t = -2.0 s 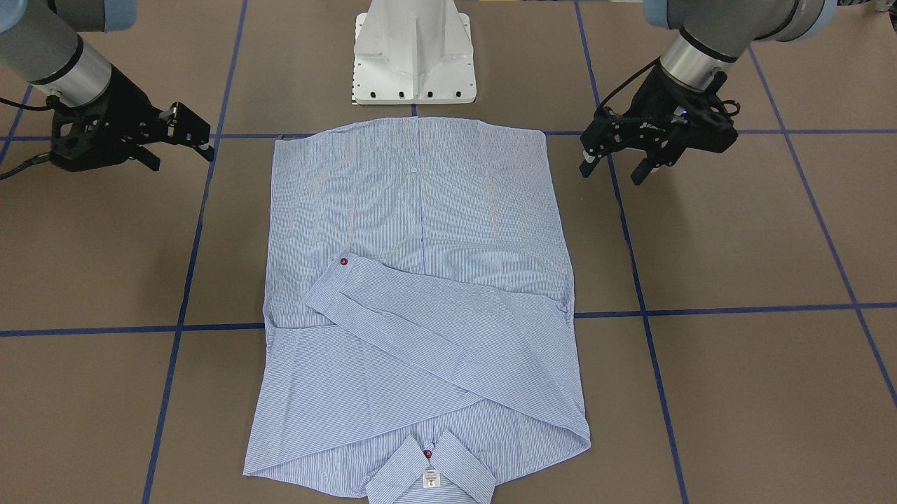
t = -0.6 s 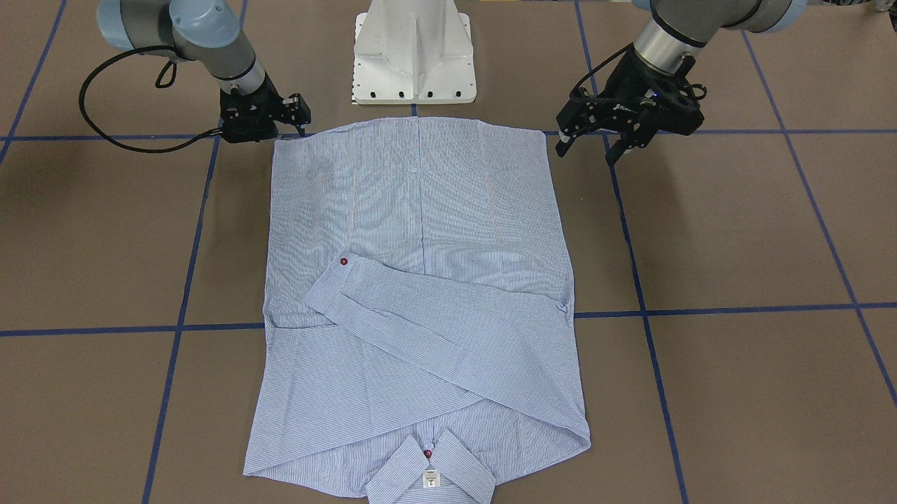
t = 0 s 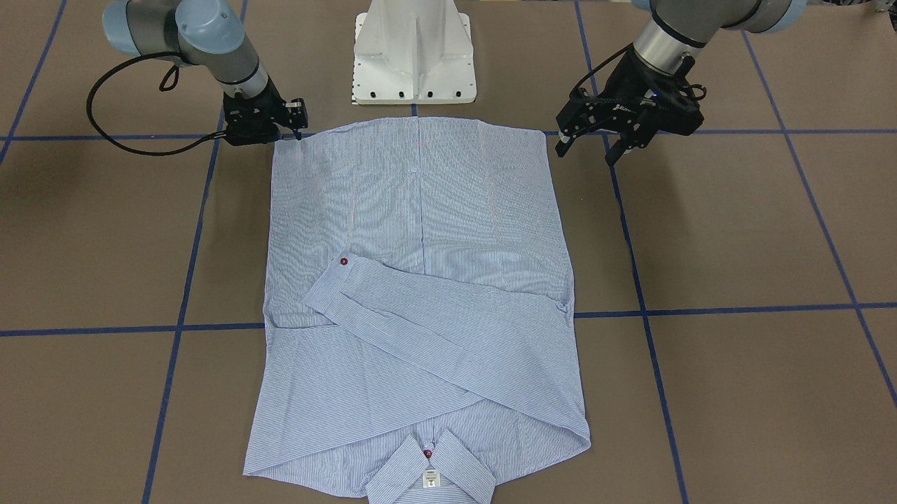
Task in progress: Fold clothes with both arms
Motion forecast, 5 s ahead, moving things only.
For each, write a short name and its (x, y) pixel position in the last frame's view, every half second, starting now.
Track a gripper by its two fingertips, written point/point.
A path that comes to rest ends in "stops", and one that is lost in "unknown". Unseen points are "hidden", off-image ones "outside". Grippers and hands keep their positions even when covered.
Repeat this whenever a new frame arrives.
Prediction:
robot's left gripper: (605, 164)/(560, 155) (606, 164)/(560, 156) (607, 165)/(562, 156) (608, 165)/(562, 156) (608, 165)/(563, 156) (609, 165)/(564, 157) (610, 165)/(564, 157) (603, 161)/(559, 155) (580, 149)/(539, 148) stops
robot's right gripper: (300, 139)/(267, 143) (297, 140)/(267, 143) (292, 141)/(270, 144) (289, 142)/(271, 144) (286, 142)/(268, 144) (283, 142)/(273, 143) (281, 140)/(281, 140) (285, 137)/(284, 137) (278, 143)/(278, 143) (273, 153)/(273, 153) (292, 151)/(269, 153)

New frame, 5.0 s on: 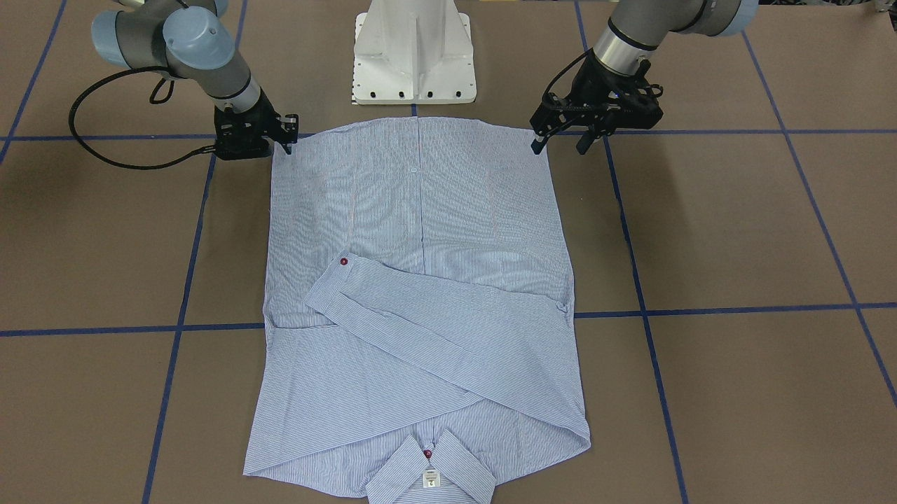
robot's left gripper: (577, 154)/(536, 153) (576, 154)/(535, 153) (576, 153)/(535, 152) (576, 153)/(535, 152) (576, 153)/(535, 152) (576, 151)/(535, 149) (577, 150)/(535, 149) (575, 148)/(534, 147) (553, 125)/(517, 129) (548, 121)/(515, 126) (553, 125)/(523, 132)
robot's right gripper: (292, 151)/(269, 153) (293, 149)/(269, 152) (291, 150)/(269, 152) (290, 149)/(270, 151) (289, 149)/(269, 151) (288, 147)/(275, 148) (282, 146)/(281, 146) (284, 143)/(283, 143) (286, 141)/(285, 141) stops

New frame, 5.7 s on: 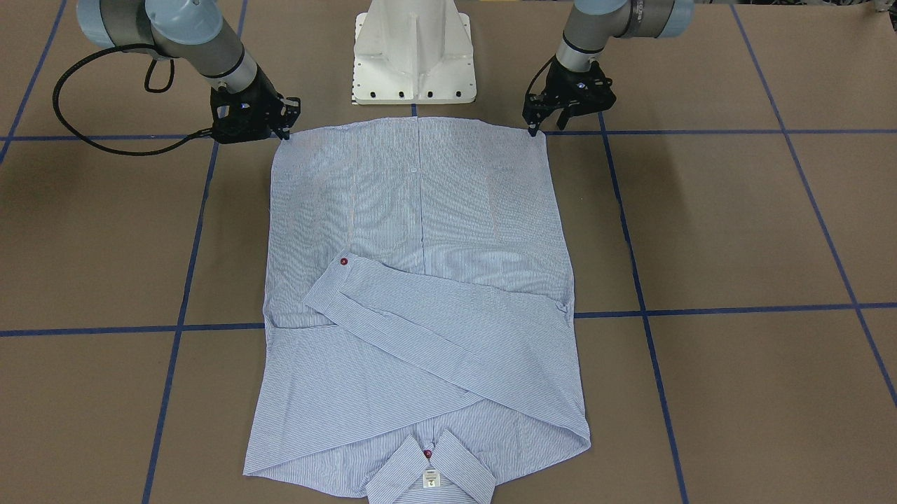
light blue striped shirt: (419, 307) (419, 307) (419, 307) (419, 307) (419, 307) (419, 307) (419, 307) (419, 300) (418, 292) (418, 284) (418, 280)
robot's left gripper: (557, 129)/(530, 135) (544, 130)/(519, 135) (540, 132)/(516, 137) (545, 136)/(521, 142) (548, 140)/(527, 145) (546, 140)/(527, 145) (541, 141)/(530, 143) (538, 141)/(537, 141) (538, 130)/(537, 130) (529, 105)/(528, 105) (524, 86)/(523, 86)
robot's right gripper: (287, 138)/(286, 138) (286, 139)/(285, 139) (286, 139)/(285, 139) (286, 139)/(285, 139) (286, 139)/(286, 139) (286, 139)/(285, 139) (286, 139)/(285, 139) (286, 139)/(285, 139) (286, 132)/(285, 132) (284, 107)/(283, 107) (280, 90)/(279, 91)

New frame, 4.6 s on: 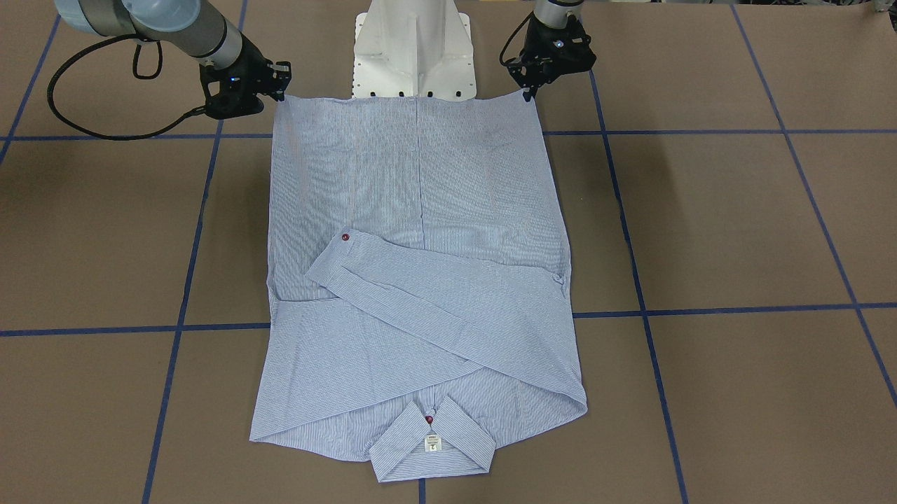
light blue striped shirt: (418, 283) (418, 279) (418, 275) (418, 286) (419, 303) (419, 313) (419, 323) (419, 332) (420, 336) (421, 340) (422, 344)
robot's left gripper: (528, 101)/(527, 102) (524, 85)/(523, 85) (528, 103)/(527, 104) (562, 136)/(561, 136) (576, 152)/(575, 152) (560, 178)/(559, 179) (580, 200)/(579, 201) (586, 242)/(585, 242) (611, 279)/(610, 279) (610, 316)/(609, 316) (613, 329)/(612, 330)
robot's right gripper: (283, 103)/(282, 103) (280, 93)/(279, 93) (272, 125)/(271, 125) (261, 160)/(260, 160) (244, 180)/(243, 180) (258, 204)/(258, 204) (244, 225)/(243, 225) (235, 255)/(234, 255) (237, 290)/(236, 290) (240, 314)/(238, 314) (249, 344)/(248, 344)

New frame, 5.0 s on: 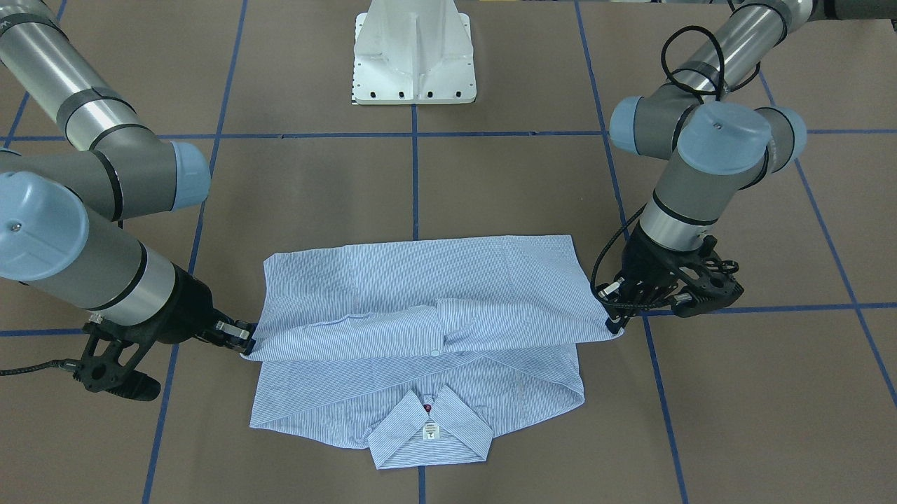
robot's left gripper: (613, 329)/(612, 329) (610, 348)/(609, 348) (609, 358)/(608, 358) (605, 363)/(604, 363) (603, 365)/(602, 366) (596, 365)/(595, 365) (611, 358)/(581, 367) (618, 337)/(570, 348) (614, 321)/(565, 332) (613, 319)/(564, 331) (613, 314)/(563, 325)
robot's right gripper: (249, 343)/(248, 343) (246, 365)/(245, 364) (248, 366)/(247, 366) (246, 367)/(245, 367) (241, 367)/(240, 367) (243, 368)/(242, 368) (257, 375)/(230, 367) (275, 339)/(225, 329) (285, 288)/(239, 281) (291, 264)/(246, 260) (294, 259)/(261, 256)

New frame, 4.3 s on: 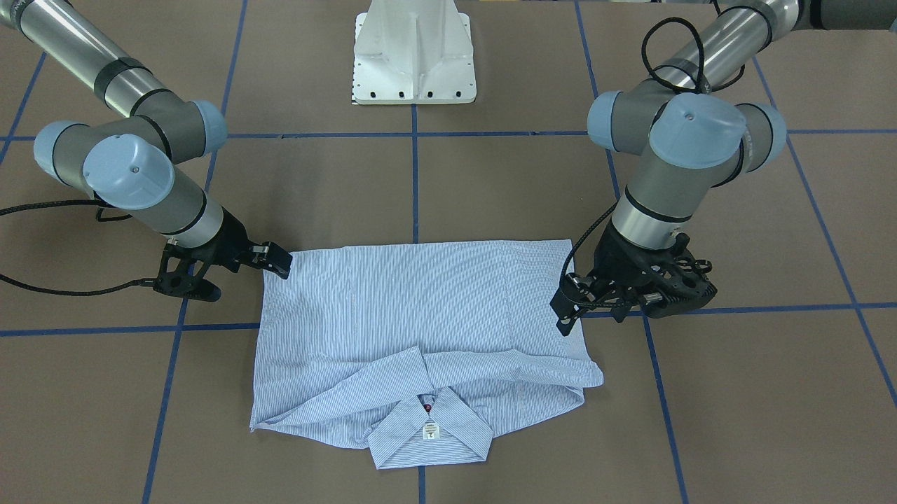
light blue striped shirt: (422, 346) (421, 345) (419, 344) (418, 343) (387, 296) (351, 242) (333, 211) (327, 195) (322, 185) stops
robot's left gripper: (614, 320)/(564, 331) (613, 317)/(563, 328) (614, 312)/(563, 324) (614, 312)/(564, 323) (612, 310)/(562, 322) (601, 297)/(553, 308) (595, 292)/(547, 303) (590, 289)/(542, 299) (564, 252)/(517, 257) (511, 203)/(469, 209) (486, 184)/(450, 191)
robot's right gripper: (287, 271)/(242, 266) (295, 260)/(253, 256) (283, 259)/(276, 258) (277, 255)/(277, 255) (254, 185)/(253, 185) (267, 93)/(266, 93) (282, 54)/(281, 54) (268, 42)/(267, 42) (277, 51)/(256, 47) (286, 100)/(246, 97) (268, 128)/(224, 136)

